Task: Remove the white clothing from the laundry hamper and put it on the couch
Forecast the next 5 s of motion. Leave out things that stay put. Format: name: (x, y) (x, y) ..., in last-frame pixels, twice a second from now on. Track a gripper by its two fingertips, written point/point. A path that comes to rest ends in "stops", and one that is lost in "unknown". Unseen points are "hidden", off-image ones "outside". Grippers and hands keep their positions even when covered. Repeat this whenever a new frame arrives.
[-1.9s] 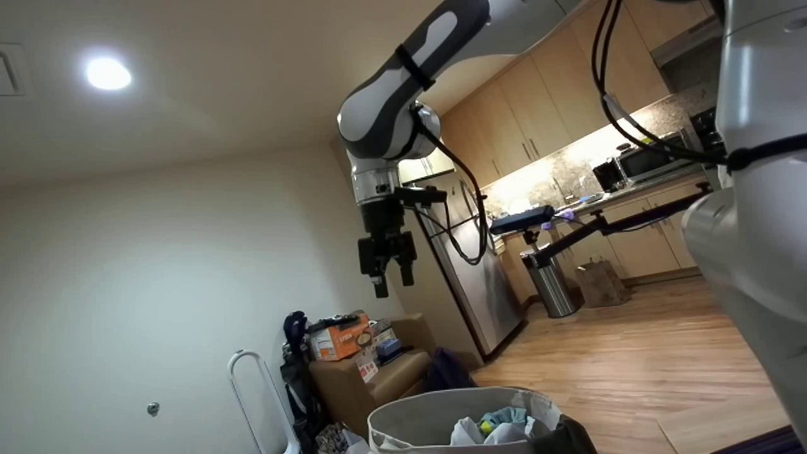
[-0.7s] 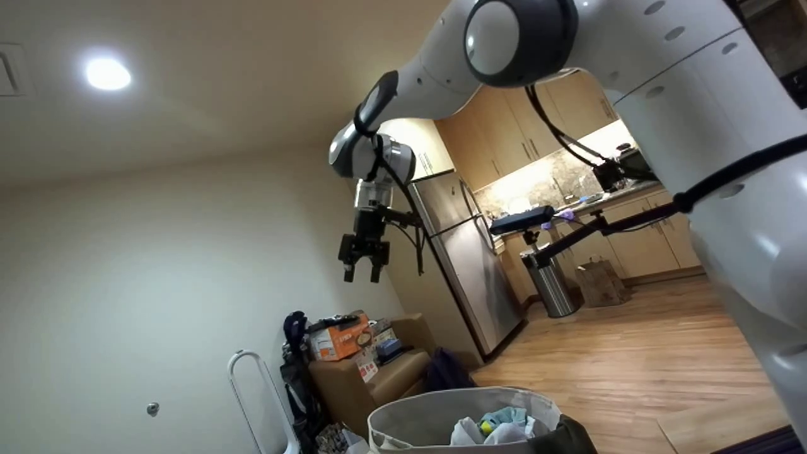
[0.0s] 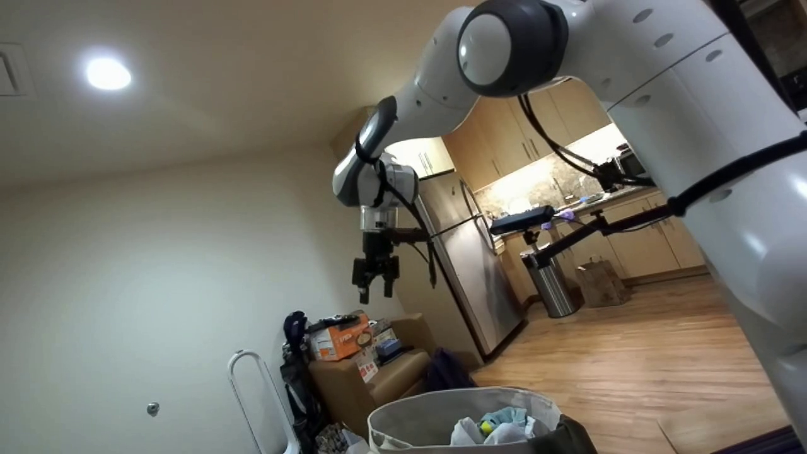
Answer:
white clothing: (497, 436) (497, 436) (497, 436) (497, 436) (497, 436) (497, 436) (497, 436) (493, 435) (468, 423) (451, 414) (451, 411)
gripper: (389, 298)/(366, 304) (466, 359)/(447, 375) (486, 373)/(468, 392) (493, 408)/(480, 435) (473, 426)/outside (475, 442)/outside outside outside (423, 420)/(421, 422) (407, 389)/(405, 390) (424, 390)/(423, 391)

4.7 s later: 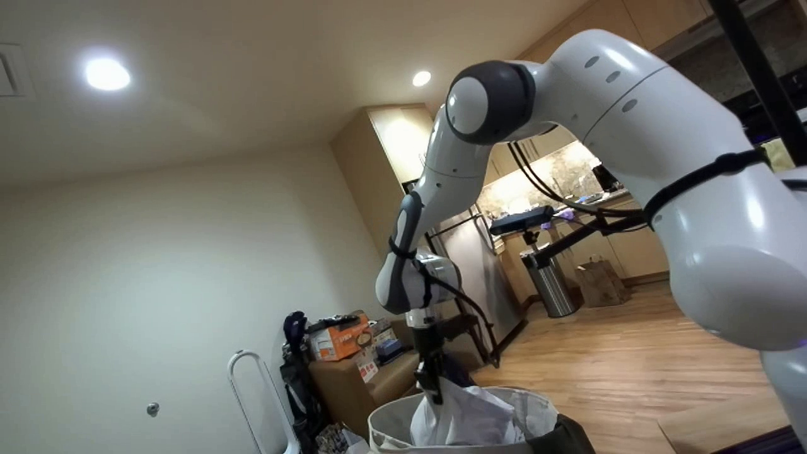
white clothing: (464, 419) (440, 407) (368, 388) (351, 390) (391, 412) (339, 431) hidden hidden hidden hidden hidden
gripper: (441, 401)/(439, 403) (395, 376)/(394, 378) (313, 345)/(311, 346) (323, 329)/(322, 331) (359, 389)/(358, 391) outside outside outside outside outside outside

